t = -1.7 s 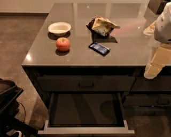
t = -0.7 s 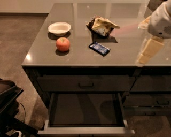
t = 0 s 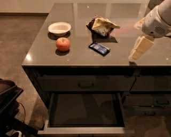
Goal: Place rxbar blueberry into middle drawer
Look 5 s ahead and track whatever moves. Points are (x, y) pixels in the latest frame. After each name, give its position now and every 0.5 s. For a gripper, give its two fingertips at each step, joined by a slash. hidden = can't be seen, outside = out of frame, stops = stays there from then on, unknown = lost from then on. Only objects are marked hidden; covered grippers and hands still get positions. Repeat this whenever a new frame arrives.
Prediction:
robot gripper: (131, 60)/(135, 26) (126, 58)/(133, 27) (112, 53)/(120, 26) (98, 49)/(105, 27) (94, 51)/(100, 31) (95, 51)/(100, 31) (93, 54)/(101, 34) (91, 56)/(102, 38) (91, 55)/(100, 39) (91, 54)/(98, 40) (91, 51)/(95, 43)

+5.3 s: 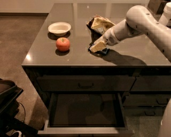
blue blueberry rxbar: (99, 49) (99, 50) (100, 51) (100, 51) (98, 50) (95, 51) (92, 60) (90, 75) (92, 81) (91, 88) (90, 103)
robot gripper: (91, 50)/(94, 44) (92, 51)/(94, 45) (92, 52)/(95, 46) (92, 52)/(95, 45) (89, 48)/(93, 42) (86, 48)/(91, 42) (83, 56)/(89, 49) (80, 70)/(88, 63) (82, 74)/(89, 69) (82, 82)/(88, 77) (83, 97)/(88, 92)

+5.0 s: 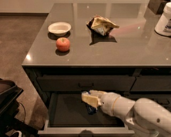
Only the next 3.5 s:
blue blueberry rxbar: (90, 103) (90, 105) (91, 106) (92, 106) (94, 103) (94, 104) stops
robot gripper: (83, 97)/(88, 92) (84, 99)/(89, 95) (85, 100)/(90, 98) (87, 101)/(91, 99) (90, 98)/(94, 97) (91, 99)/(95, 98) stops

